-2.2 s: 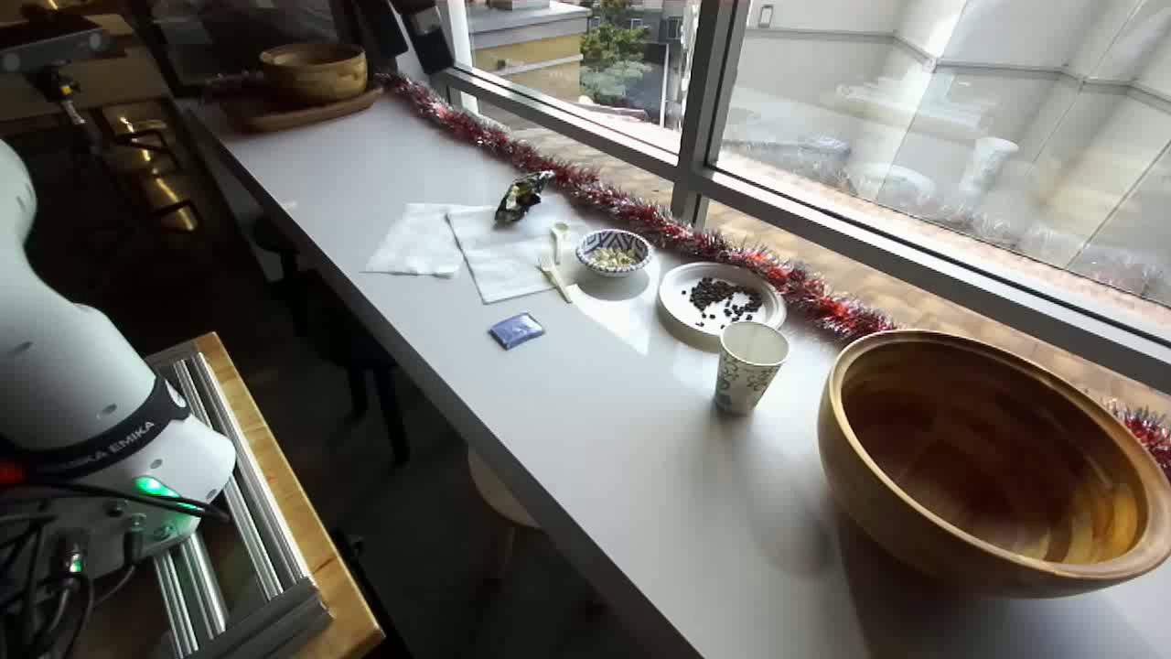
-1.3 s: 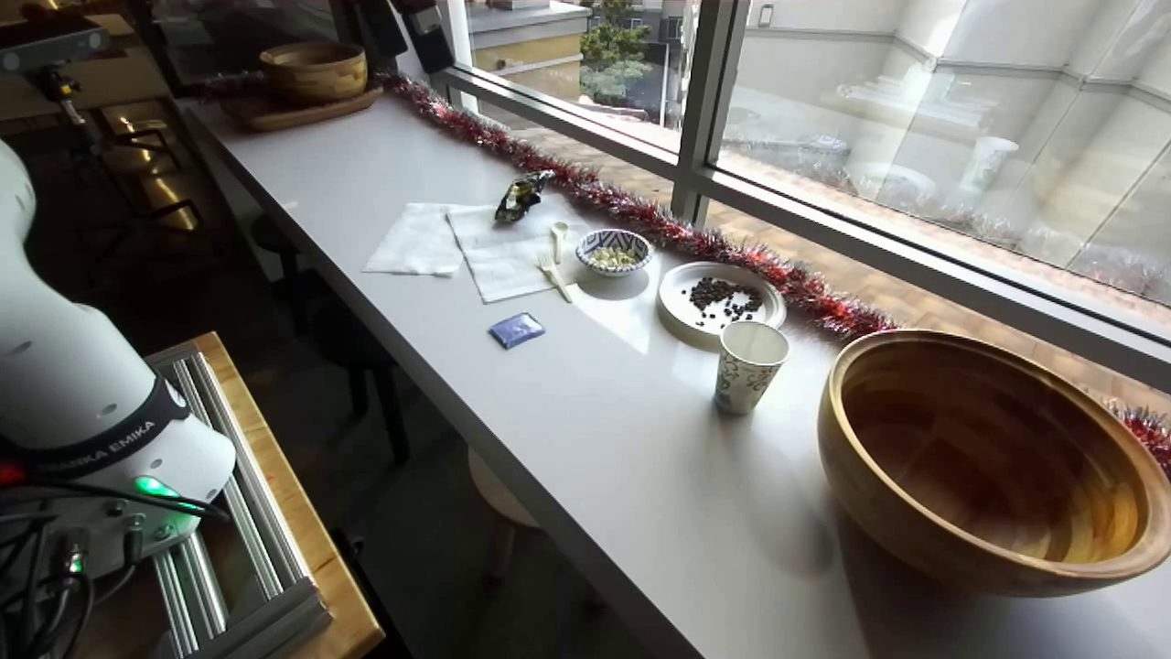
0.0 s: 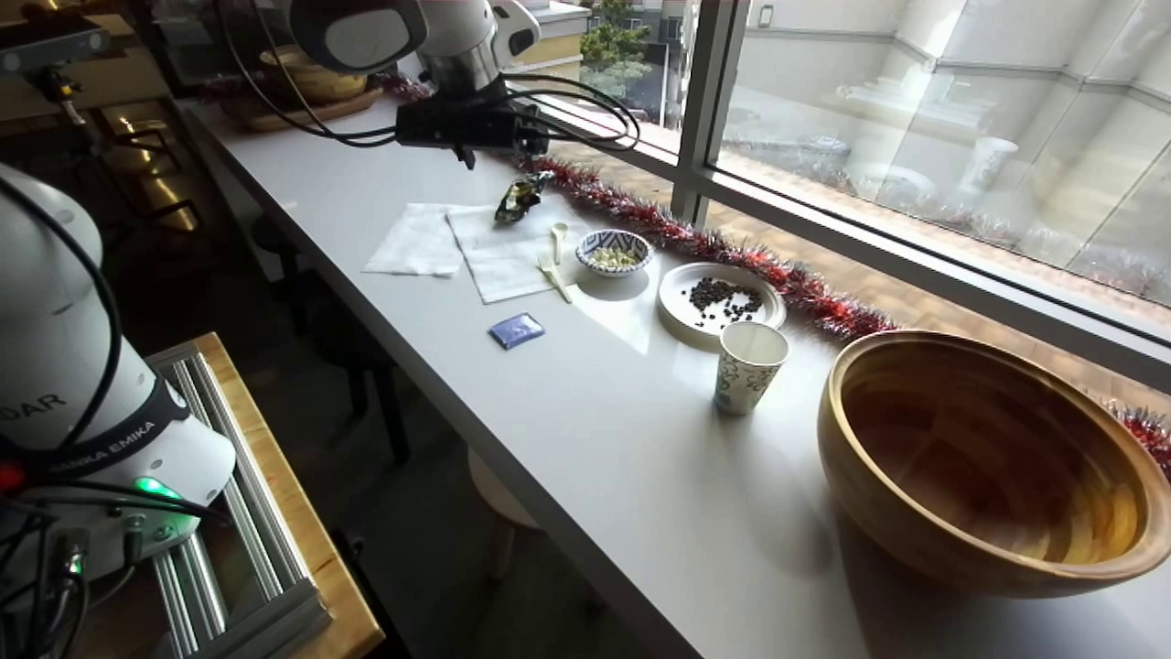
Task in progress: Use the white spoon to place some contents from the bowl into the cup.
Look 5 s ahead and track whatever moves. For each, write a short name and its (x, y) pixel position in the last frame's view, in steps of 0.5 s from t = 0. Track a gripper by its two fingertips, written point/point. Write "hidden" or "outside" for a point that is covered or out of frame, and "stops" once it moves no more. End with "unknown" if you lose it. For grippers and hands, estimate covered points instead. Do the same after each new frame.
white plastic spoon: (558, 242) (558, 242) (558, 242) (558, 242) (558, 242) (558, 242) (558, 242) (558, 242) hidden hidden (574, 209)
gripper: (533, 168)/(476, 165) (539, 168)/(483, 165) (536, 180)/(482, 178) (550, 191)/(499, 190) (563, 234)/(517, 234) (575, 248)/(532, 250) (580, 236)/(537, 238) (580, 237)/(545, 236) (567, 242)/(549, 241) (564, 240)/(558, 239) (575, 212)/(569, 212)

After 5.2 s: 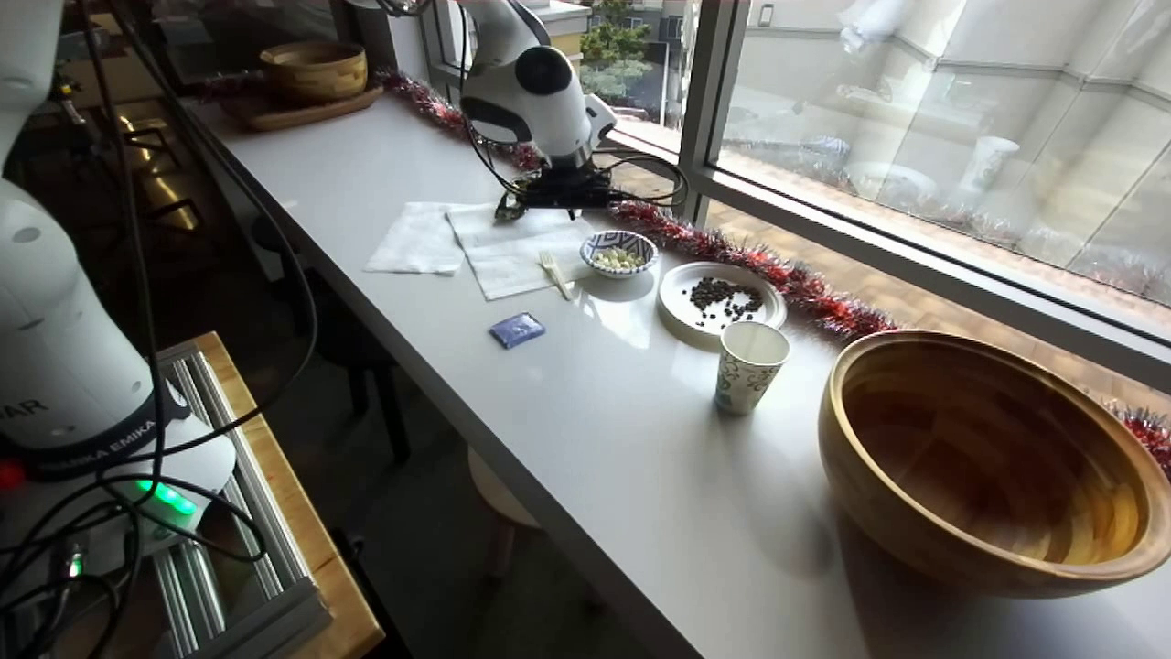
white plastic spoon: (574, 209) (590, 222) (606, 236) (621, 248) (624, 243) (627, 243) (632, 244) stops
gripper: (585, 201)/(579, 201) (611, 229)/(604, 230) (616, 235)/(609, 236) (629, 257)/(623, 259) (633, 249)/(626, 252) stops

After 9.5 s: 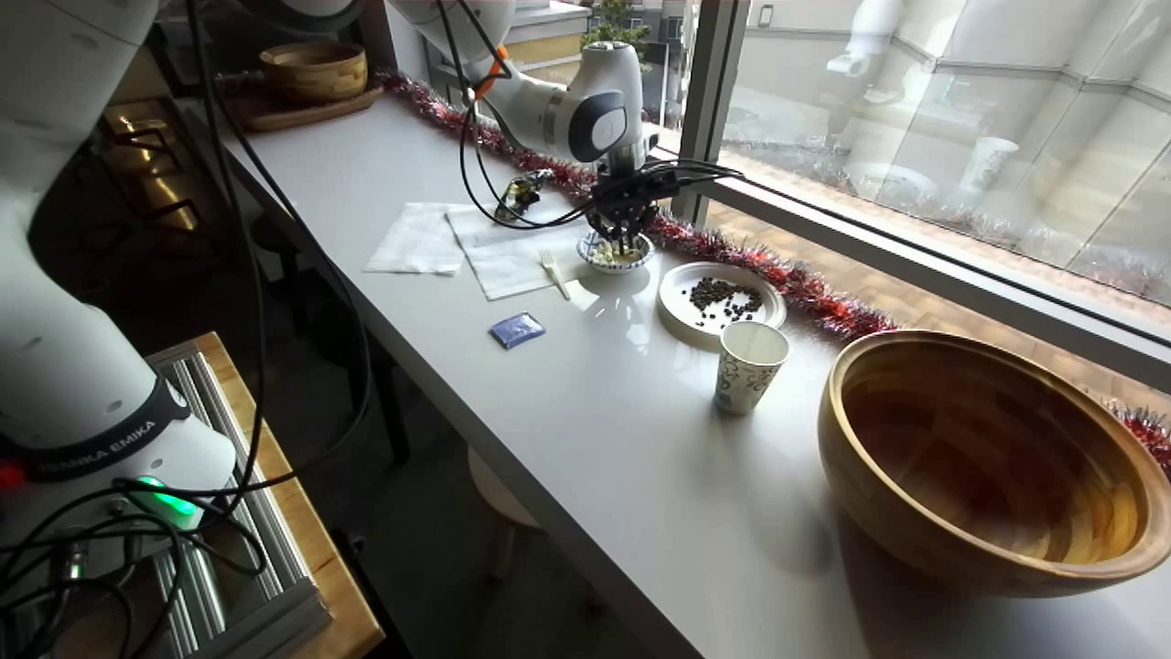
white plastic spoon: (622, 247) (621, 247) (620, 247) (618, 245) (617, 244) (619, 235) (626, 213) (638, 206) (666, 231) (698, 281) (710, 316)
gripper: (630, 252)/(623, 253) (630, 253)/(623, 254) (629, 253)/(622, 253) (620, 245)/(613, 246) (626, 242)/(620, 242) (630, 236)/(623, 236) (628, 215)/(621, 215) (649, 212)/(641, 211) (670, 243)/(662, 241) (693, 290)/(685, 286) (707, 329)/(700, 325)

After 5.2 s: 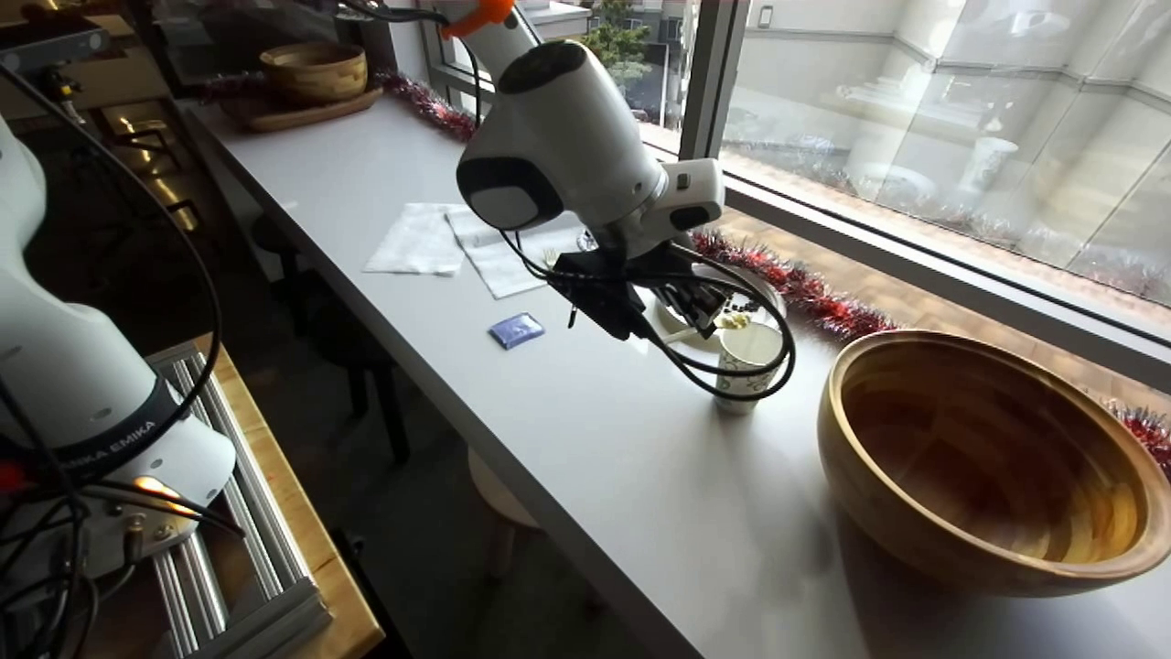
white plastic spoon: (712, 326) (714, 335) (723, 342) (743, 345) (749, 343) (753, 340) (756, 337) (754, 337) (754, 339) (762, 325) (733, 301)
gripper: (708, 332)/(701, 328) (708, 335)/(701, 330) (722, 349)/(715, 345) (742, 345)/(734, 342) (745, 346)/(737, 344) (749, 338)/(741, 338) (754, 337)/(745, 338) (753, 332)/(745, 336) (755, 331)/(747, 336) (762, 319)/(754, 325) (732, 299)/(724, 302)

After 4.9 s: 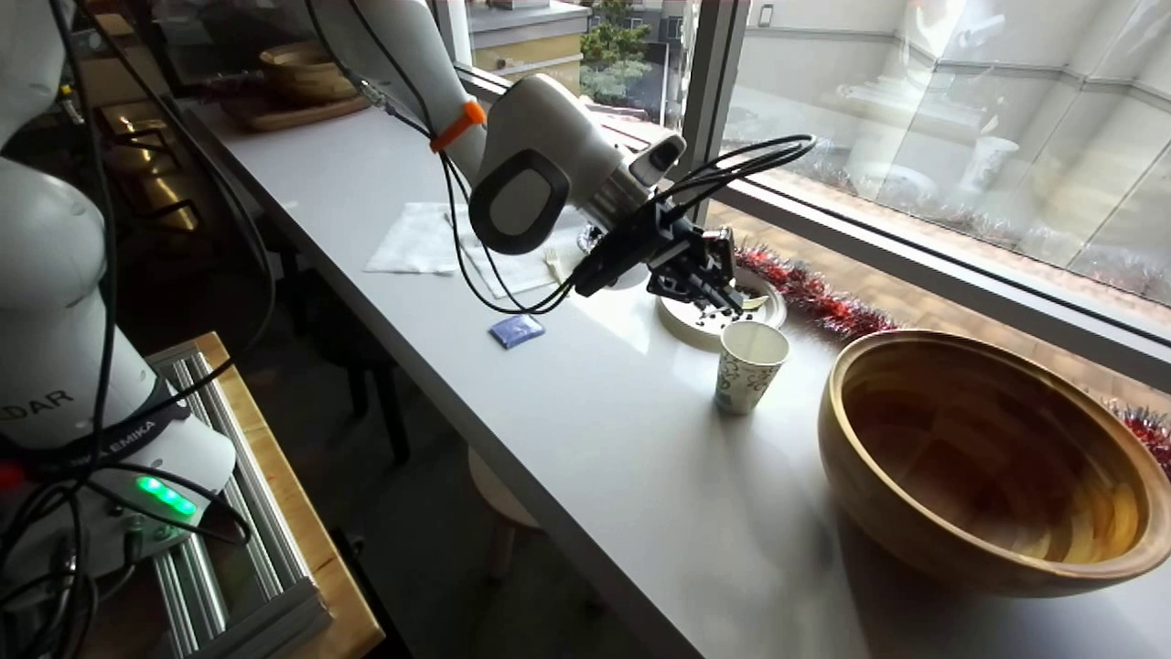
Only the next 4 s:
white plastic spoon: (739, 308) (691, 258) (618, 221) (617, 235) (615, 242) (612, 247) stops
gripper: (737, 302)/(729, 306) (693, 256)/(685, 258) (619, 223)/(613, 223) (625, 248)/(619, 247) (624, 251)/(618, 249) (616, 250)/(610, 248) (612, 251)/(605, 249) (630, 237)/(603, 230) (653, 209)/(611, 198)

